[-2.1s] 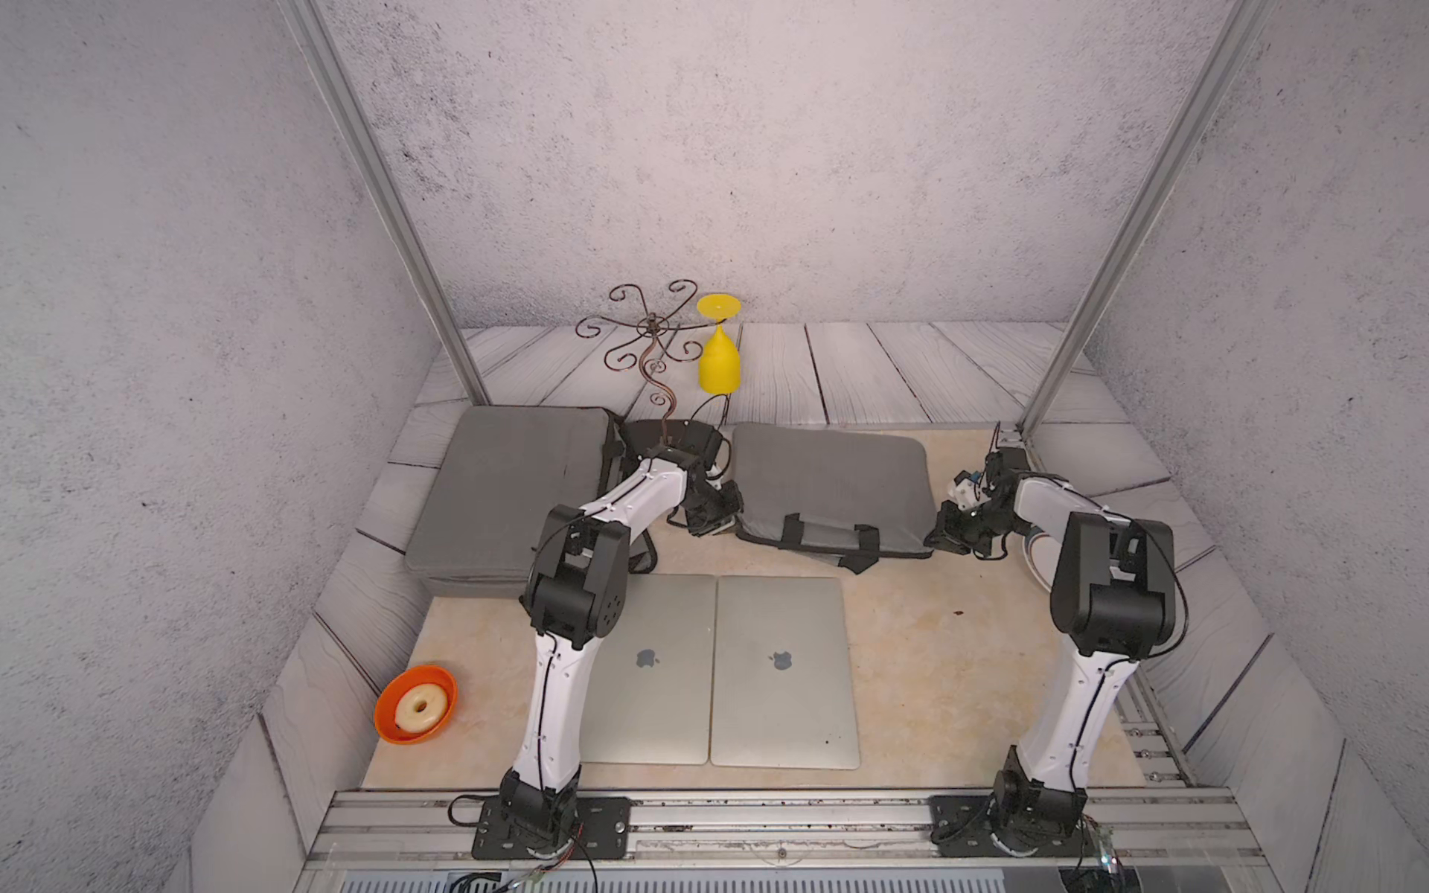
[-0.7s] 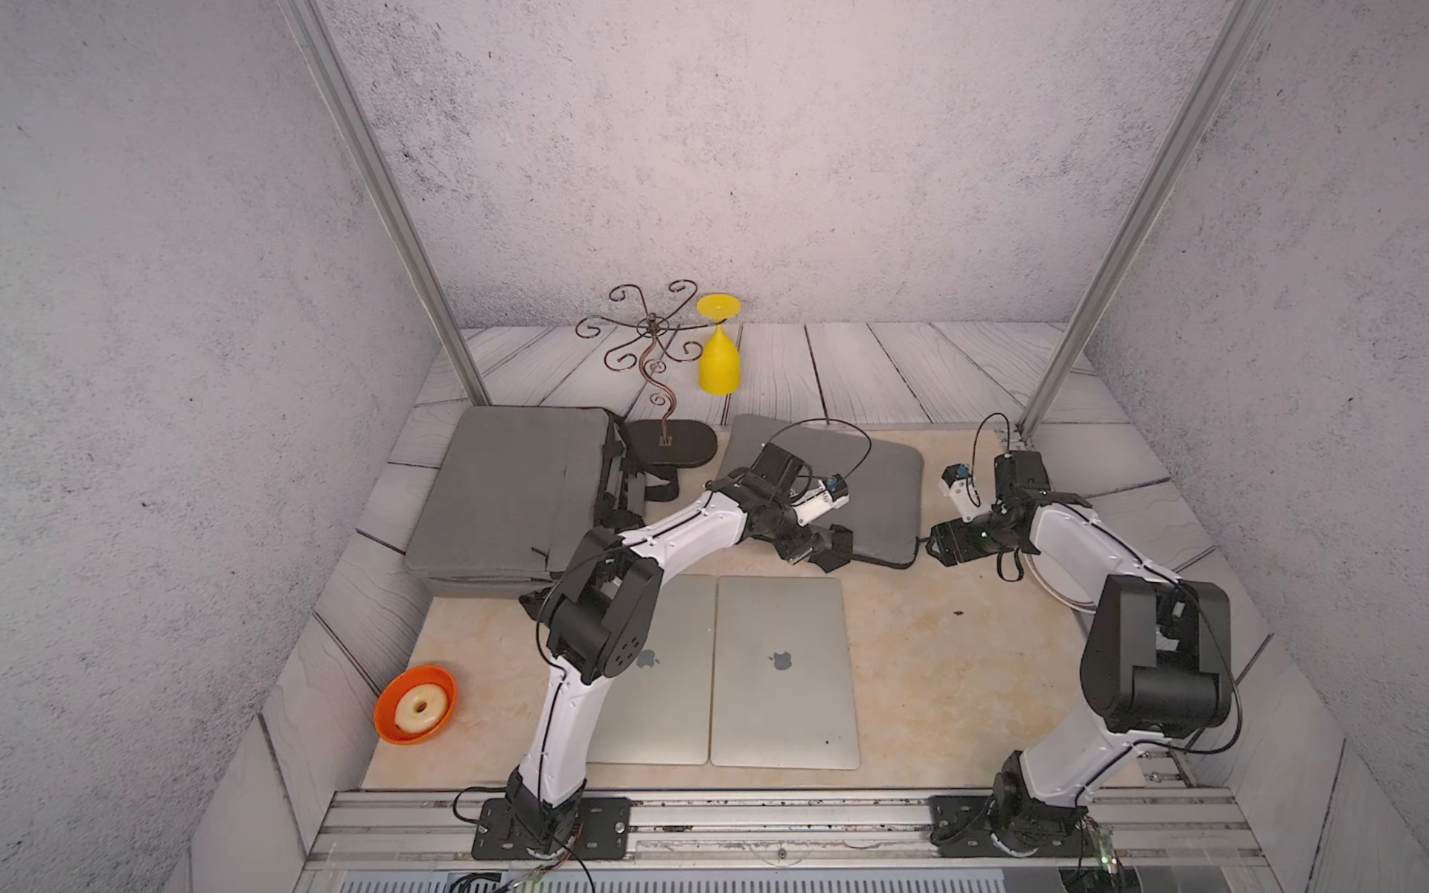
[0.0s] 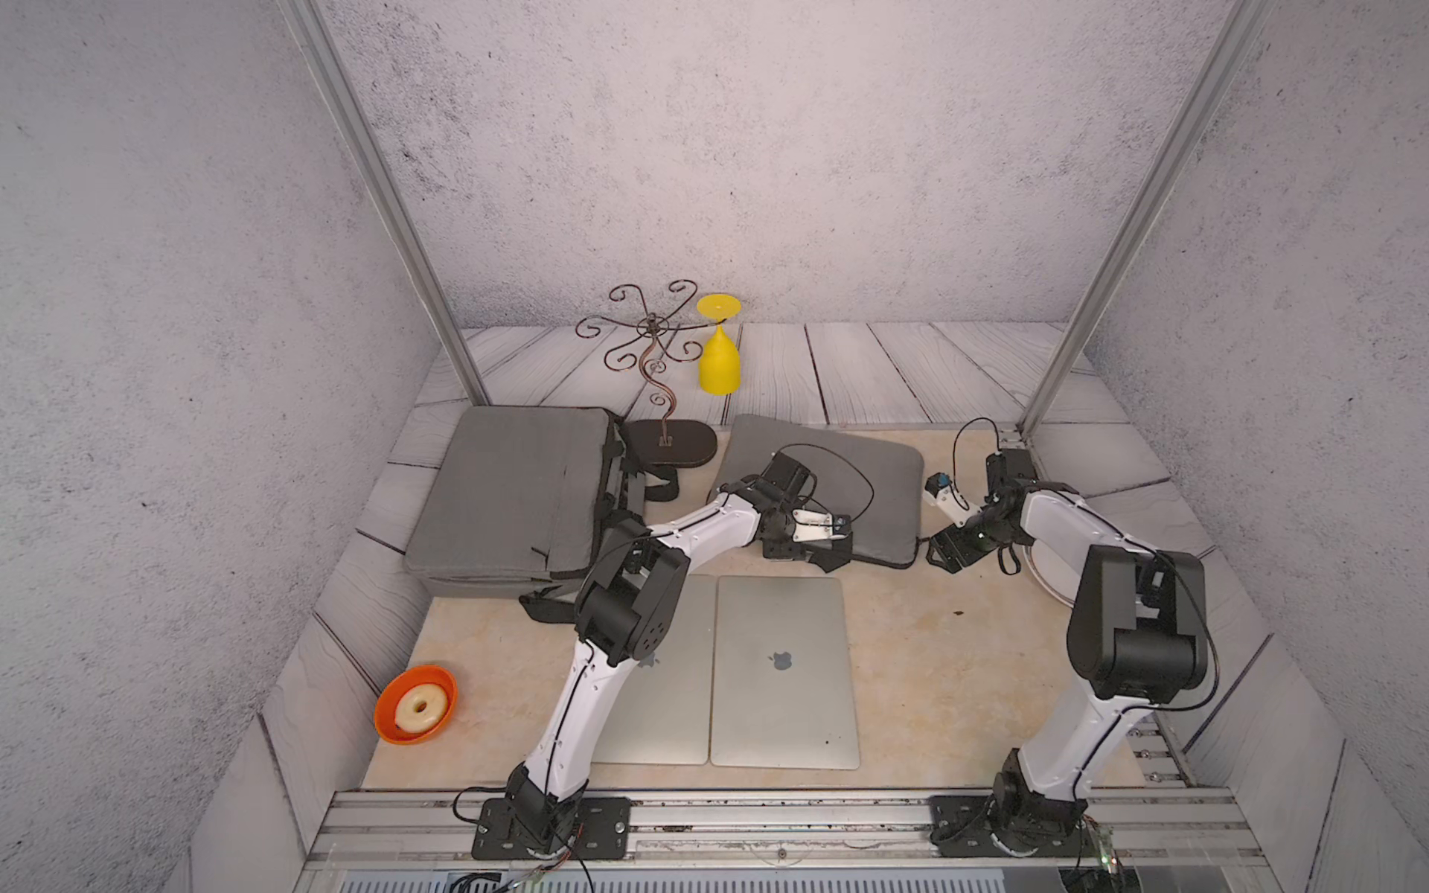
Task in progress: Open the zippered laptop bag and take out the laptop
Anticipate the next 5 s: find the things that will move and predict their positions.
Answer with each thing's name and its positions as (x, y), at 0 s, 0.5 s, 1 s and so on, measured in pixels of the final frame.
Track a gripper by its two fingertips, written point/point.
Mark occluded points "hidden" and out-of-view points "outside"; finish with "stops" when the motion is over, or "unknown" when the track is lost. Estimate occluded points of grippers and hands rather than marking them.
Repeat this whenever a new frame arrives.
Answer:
robot's left gripper: (801, 524)/(801, 554) (789, 529)/(788, 540) (780, 533)/(780, 536) stops
robot's right gripper: (929, 560)/(960, 541) (930, 558)/(955, 537) (921, 561)/(938, 540) (900, 563)/(910, 543) (898, 563)/(904, 550) (897, 560)/(900, 553) (895, 566)/(898, 562) (897, 569)/(899, 566) (895, 579)/(901, 572) (901, 567)/(916, 551) (892, 558)/(911, 550)

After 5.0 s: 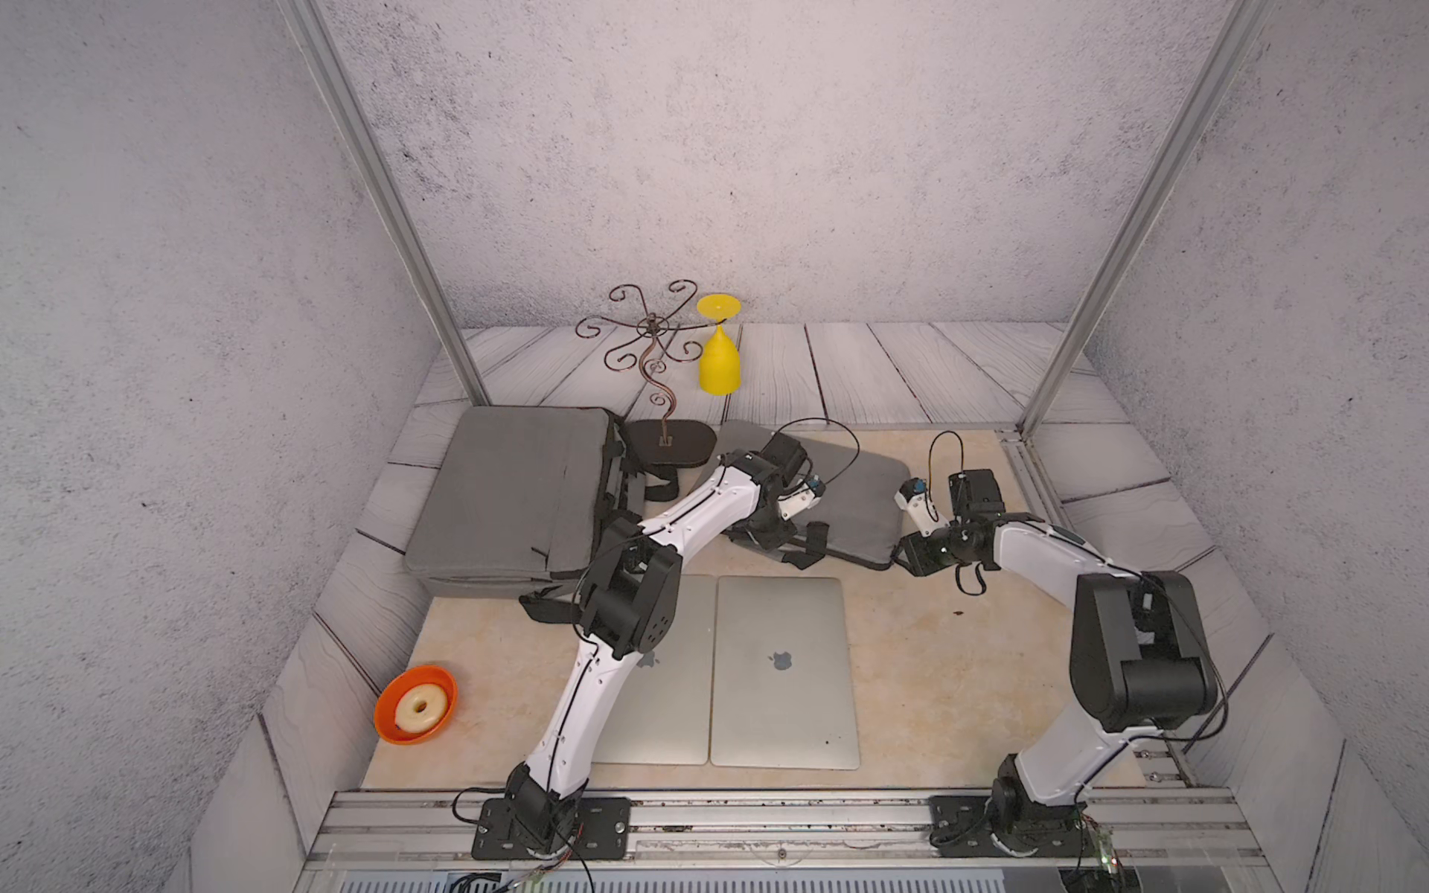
robot's left gripper: (770, 537)/(771, 539) (759, 535)/(760, 536) (752, 524)/(753, 526) (747, 517)/(748, 519) (745, 512)/(746, 514) (746, 513)/(747, 514) (746, 518)/(747, 519) (747, 519)/(748, 521) (745, 522)/(747, 524) (745, 531)/(746, 533) (751, 532)/(752, 534)
robot's right gripper: (892, 558)/(911, 550) (888, 581)/(909, 583) (868, 575)/(889, 575) (858, 571)/(878, 572) (855, 558)/(863, 558) (856, 560)/(857, 560) (850, 574)/(851, 574) (849, 599)/(850, 598) (835, 605)/(836, 605) (837, 609)/(838, 608) (850, 588)/(865, 580)

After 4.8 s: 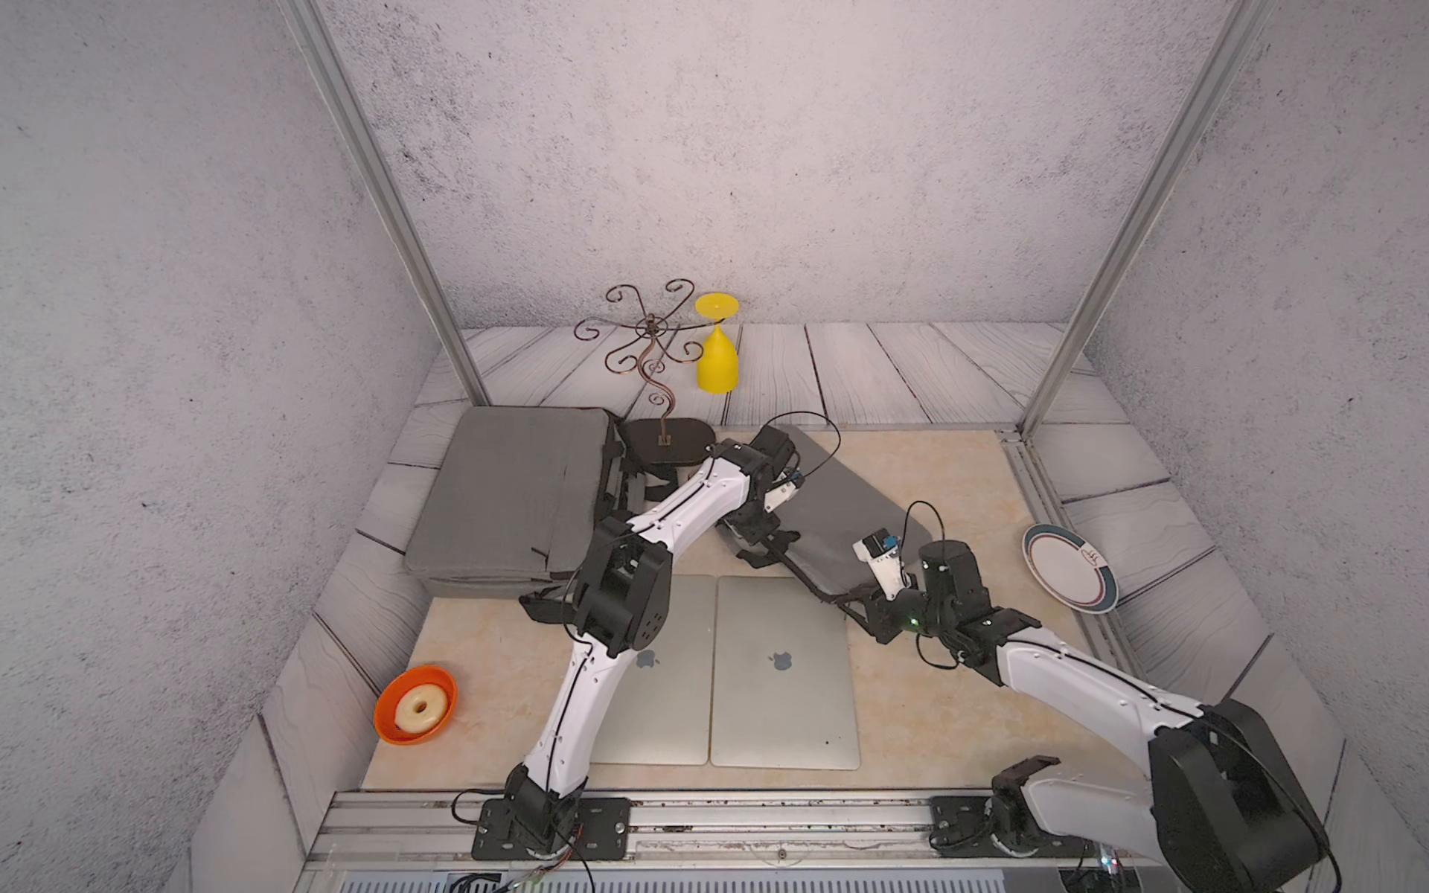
robot's right gripper: (839, 602)/(850, 594) (858, 588)/(874, 586) (862, 588)/(879, 592) (843, 575)/(850, 583) (842, 581)/(845, 588) (849, 579)/(852, 585) (850, 578)/(851, 580) (850, 583)/(850, 583) (849, 598)/(849, 598) (838, 605)/(839, 605) (835, 588)/(836, 587)

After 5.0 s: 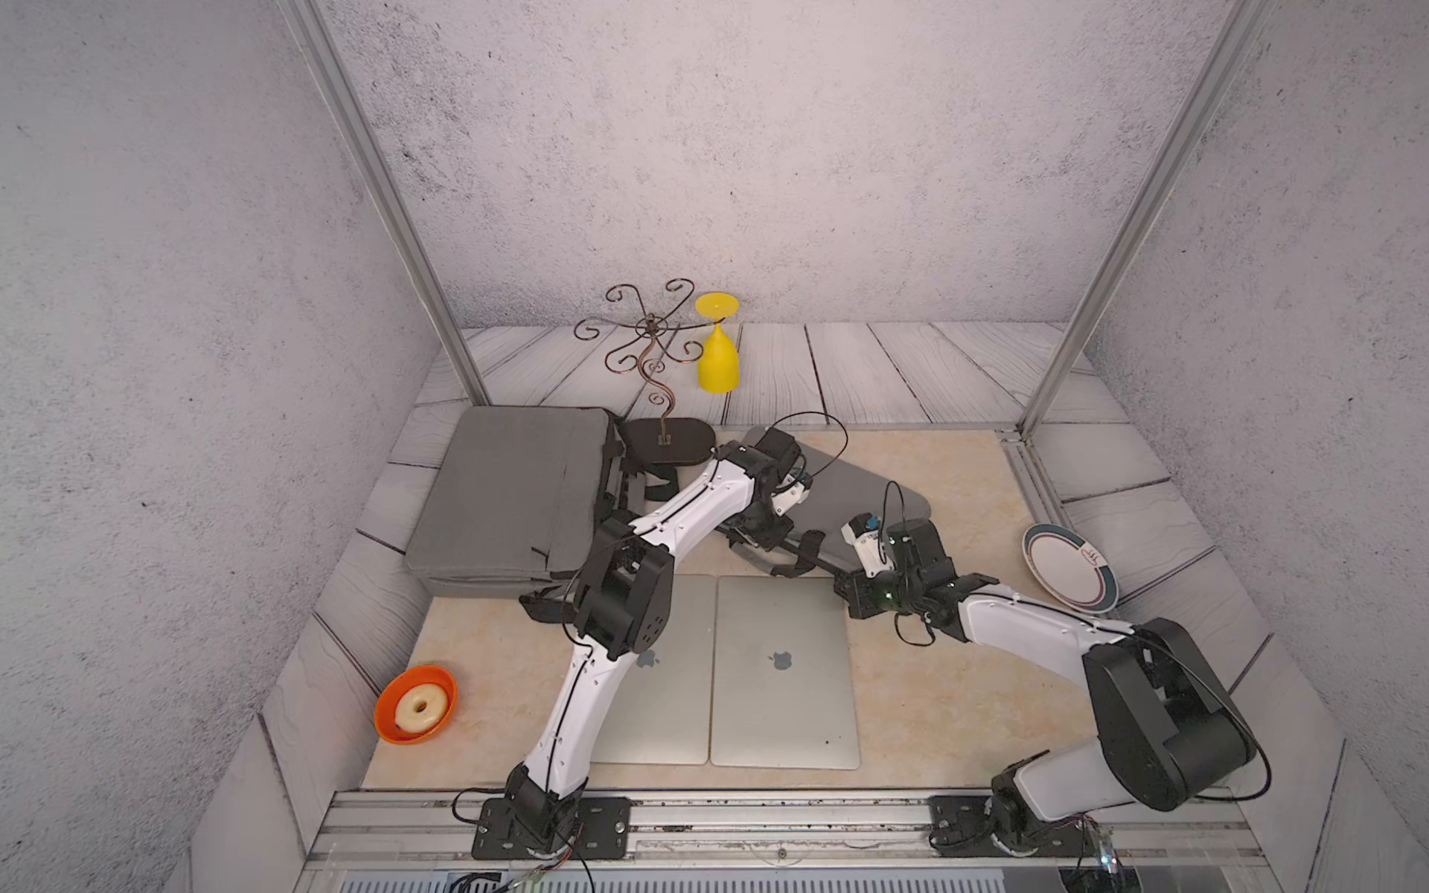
robot's left gripper: (767, 543)/(769, 544) (778, 556)/(779, 558) (777, 557)/(780, 559) (772, 559)/(780, 565) (772, 547)/(791, 560) (803, 593)/(826, 605) (831, 579)/(851, 590) (833, 581)/(853, 591) (838, 565)/(856, 575) (843, 548)/(854, 554) (843, 559)/(844, 560)
robot's right gripper: (835, 588)/(836, 588) (839, 583)/(842, 583) (867, 577)/(895, 584) (873, 563)/(900, 592) (880, 566)/(904, 597) (880, 572)/(885, 579) (881, 565)/(885, 570) (882, 555)/(885, 561) (883, 546)/(886, 552) stops

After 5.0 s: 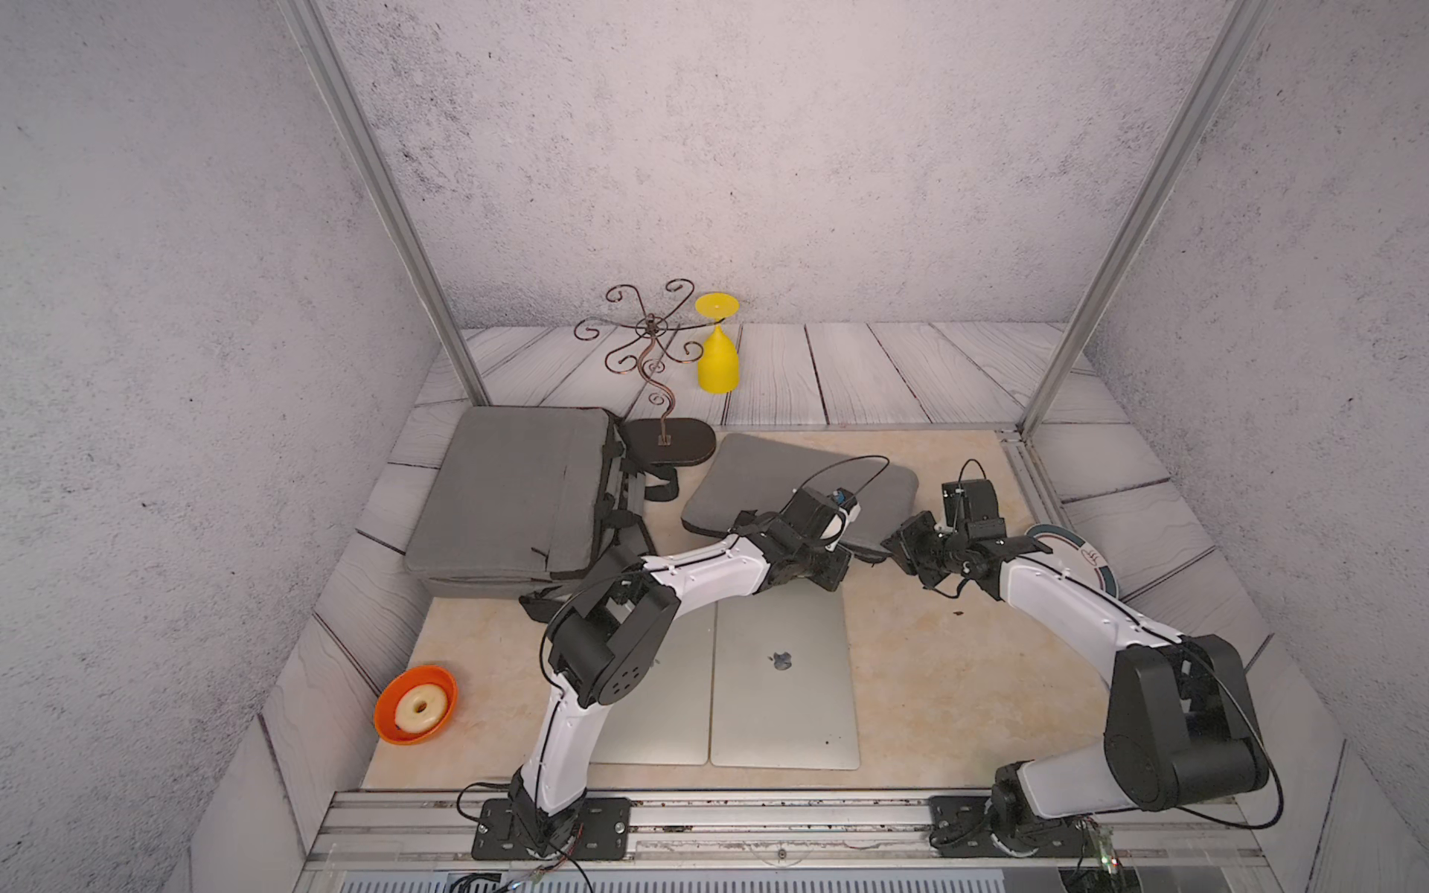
robot's left gripper: (843, 560)/(844, 561) (809, 563)/(810, 563) (738, 551)/(739, 552) (694, 541)/(695, 541) (684, 532)/(702, 538) (719, 520)/(735, 543) (737, 528)/(743, 559) (743, 527)/(744, 529) (795, 543)/(796, 545) (835, 555)/(837, 557) (847, 551)/(849, 551)
robot's right gripper: (884, 543)/(887, 549) (892, 547)/(895, 553) (910, 546)/(913, 551) (911, 546)/(915, 550) (908, 551)/(912, 555) (905, 539)/(909, 542) (905, 535)/(909, 539) (907, 525)/(911, 529) (906, 483)/(910, 486) (884, 453)/(895, 460) (886, 434)/(911, 451)

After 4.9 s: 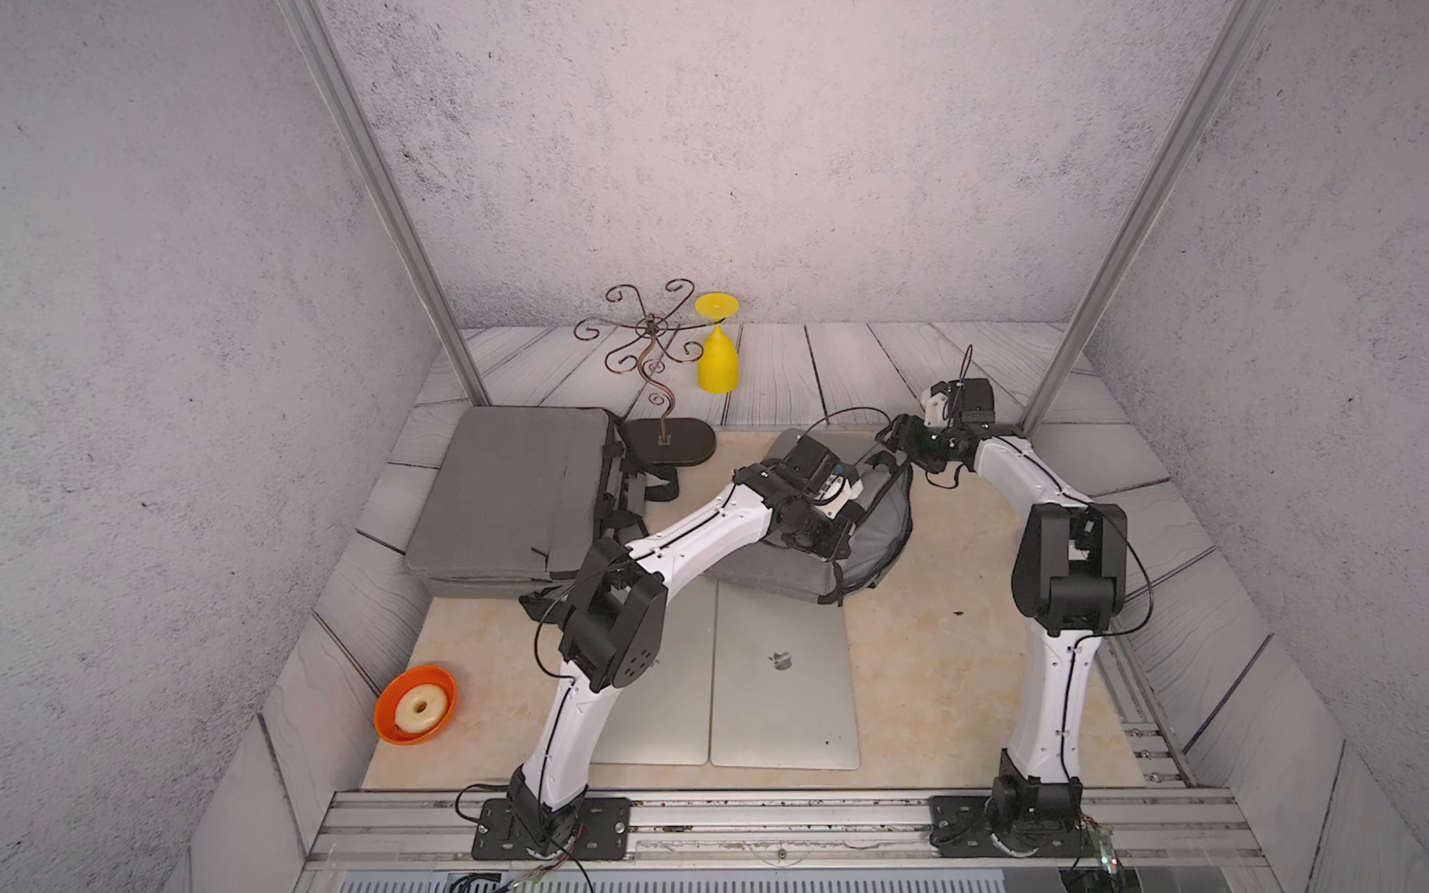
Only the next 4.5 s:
silver laptop: hidden hidden hidden hidden hidden hidden hidden (901, 513) (917, 543) (913, 581)
robot's left gripper: (846, 553)/(849, 553) (841, 533)/(843, 534) (844, 523)/(846, 523) (844, 519)/(847, 519) (848, 518)/(850, 518) (839, 522)/(841, 522) (821, 524)/(823, 524) (823, 527)/(825, 526) (841, 519)/(843, 518) (841, 520)/(862, 519)
robot's right gripper: (878, 436)/(904, 451) (919, 443)/(943, 464) (875, 487)/(889, 508) (834, 486)/(844, 503) (820, 489)/(822, 493) (846, 494)/(848, 499) (899, 496)/(901, 501) (938, 508)/(941, 512) (959, 535)/(962, 540) (948, 580)/(951, 585)

